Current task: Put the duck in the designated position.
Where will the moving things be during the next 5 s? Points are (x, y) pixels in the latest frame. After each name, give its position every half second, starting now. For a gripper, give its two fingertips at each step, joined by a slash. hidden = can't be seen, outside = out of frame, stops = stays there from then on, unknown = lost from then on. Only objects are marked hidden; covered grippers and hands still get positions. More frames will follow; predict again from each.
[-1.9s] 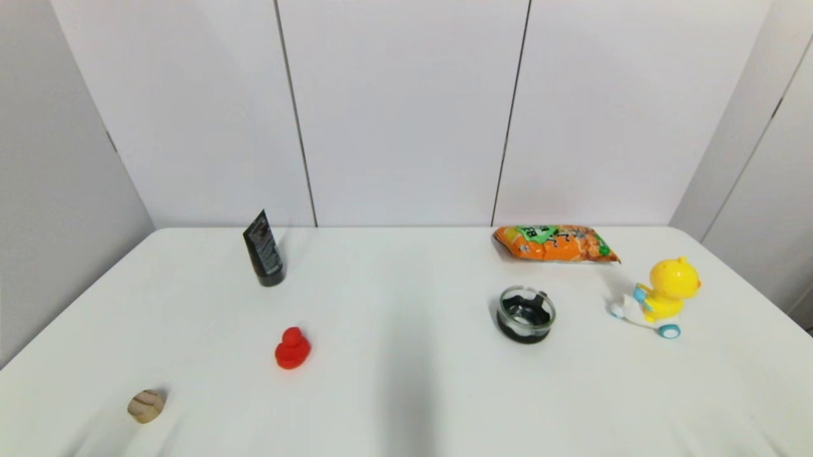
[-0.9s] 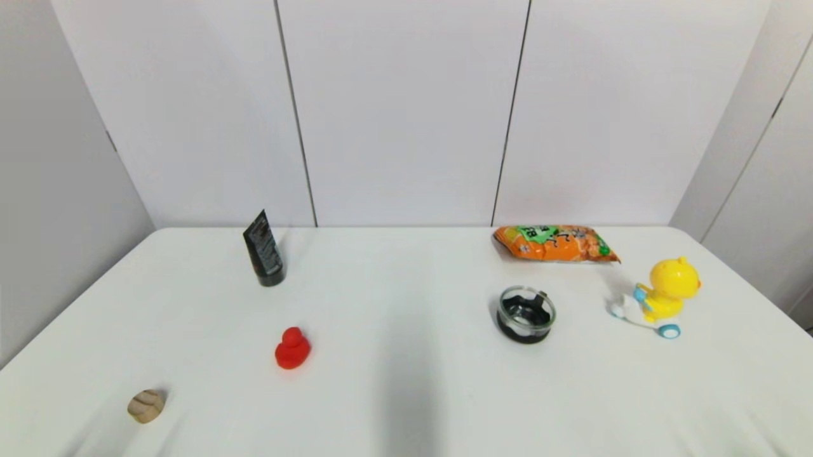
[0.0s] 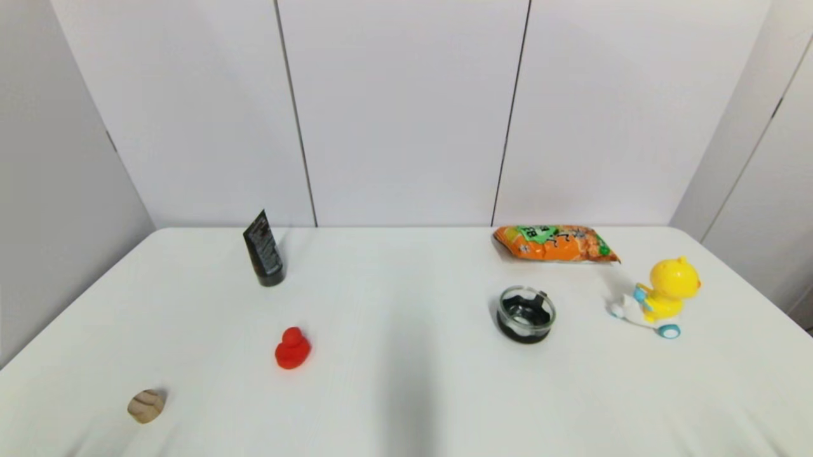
robot's left gripper: outside outside outside/(50, 397) (33, 227)/(123, 256) (227, 218)/(294, 248) (276, 209)/(341, 219) (267, 237)/(330, 244) (255, 266)/(320, 274) (230, 305)/(299, 314) (229, 326)/(299, 334) (244, 344)/(311, 355)

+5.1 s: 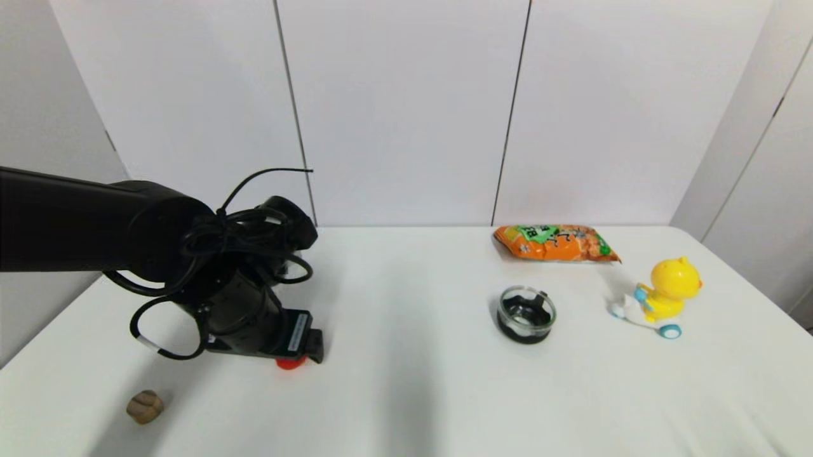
red rubber duck: (292, 348) (292, 348) (292, 348) (292, 348) (292, 348) (292, 348) (291, 348) (291, 346) (305, 306) (303, 255) (296, 224)
robot's left gripper: (247, 344)/(313, 356) (259, 343)/(323, 354) (259, 344)/(323, 355) (261, 339)/(324, 347) (258, 340)/(322, 347) (255, 344)/(319, 351) (269, 345)/(306, 349) (274, 344)/(301, 347) (291, 305)/(316, 306) (295, 253)/(317, 253) (278, 208)/(298, 211)

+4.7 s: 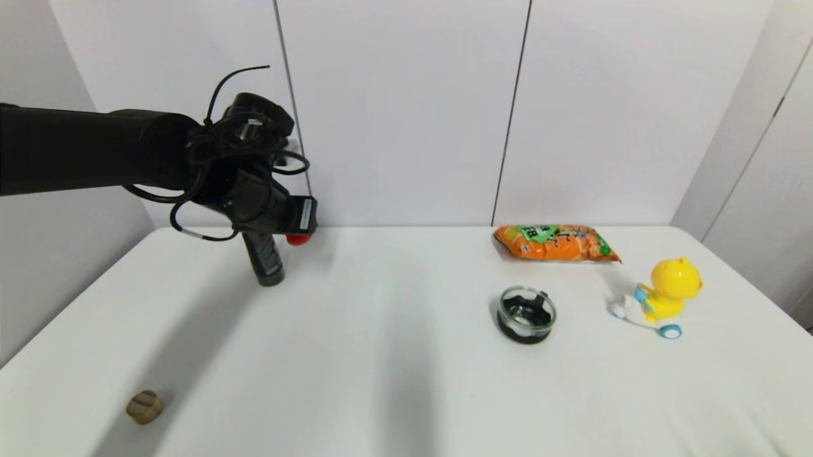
red rubber duck: (299, 230) (293, 218) (288, 202) (276, 198) (273, 197) (275, 199) (279, 205) (281, 209) (279, 211) hidden (293, 237)
robot's left gripper: (285, 227)/(306, 229) (280, 213)/(299, 215) (280, 196)/(298, 200) (268, 193)/(284, 197) (263, 194)/(277, 198) (276, 195)/(287, 198) (280, 203)/(288, 205) (277, 205)/(285, 208) (277, 207)/(285, 209) (274, 209)/(282, 211) (266, 207)/(290, 214)

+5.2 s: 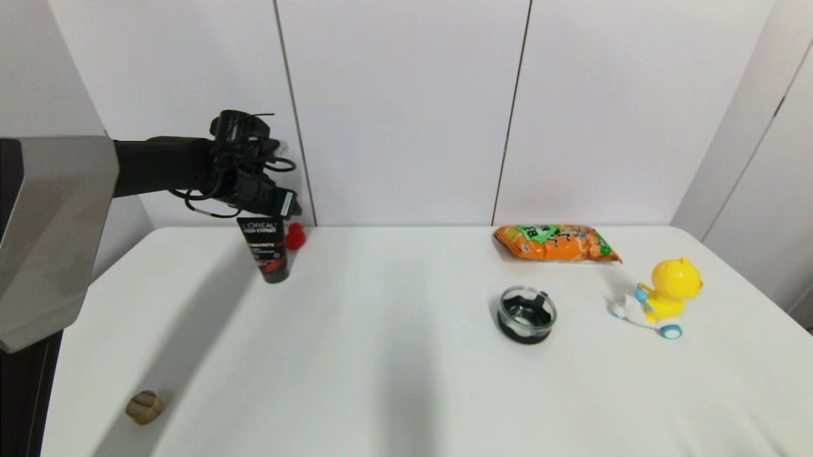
robot's left gripper: (262, 204)/(293, 213) (236, 152)/(282, 164) (135, 8)/(214, 35) outside/(159, 36) outside/(74, 246) outside/(77, 397) outside outside stops

